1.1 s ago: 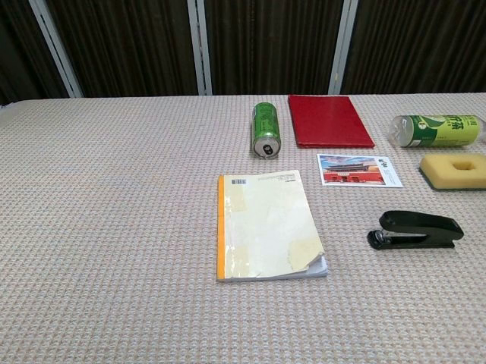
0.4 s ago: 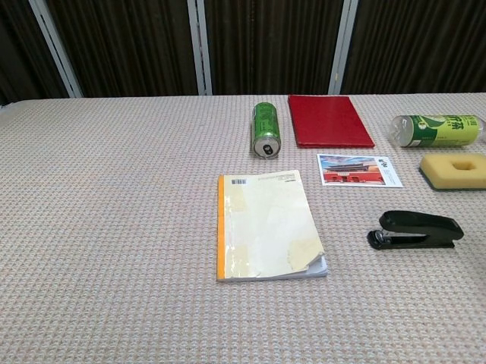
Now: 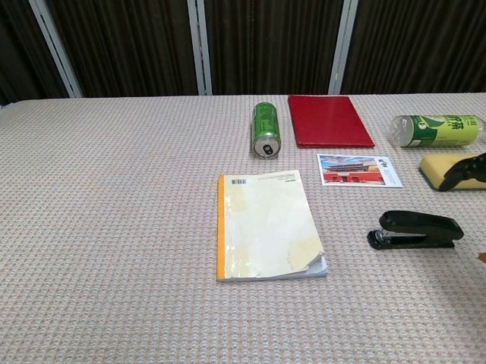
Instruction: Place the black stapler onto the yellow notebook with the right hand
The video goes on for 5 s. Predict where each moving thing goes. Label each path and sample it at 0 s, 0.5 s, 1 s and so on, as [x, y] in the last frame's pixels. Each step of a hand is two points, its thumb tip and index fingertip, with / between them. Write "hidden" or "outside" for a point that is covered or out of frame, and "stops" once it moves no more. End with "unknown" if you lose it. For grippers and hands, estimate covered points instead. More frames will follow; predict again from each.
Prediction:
black stapler: [416, 230] [416, 230] [416, 230] [414, 227] [397, 212] [352, 199] [292, 211] [246, 221] [256, 221] [268, 218] [276, 224]
right robot hand: [479, 257]/[441, 189] [436, 241]/[406, 186] [420, 241]/[398, 200] [410, 237]/[401, 210] [392, 221]/[386, 191] [348, 209]/[342, 177] [288, 221]/[281, 190] [241, 231]/[233, 202] [250, 230]/[243, 203] [264, 228]/[252, 194] [287, 234]/[253, 167]

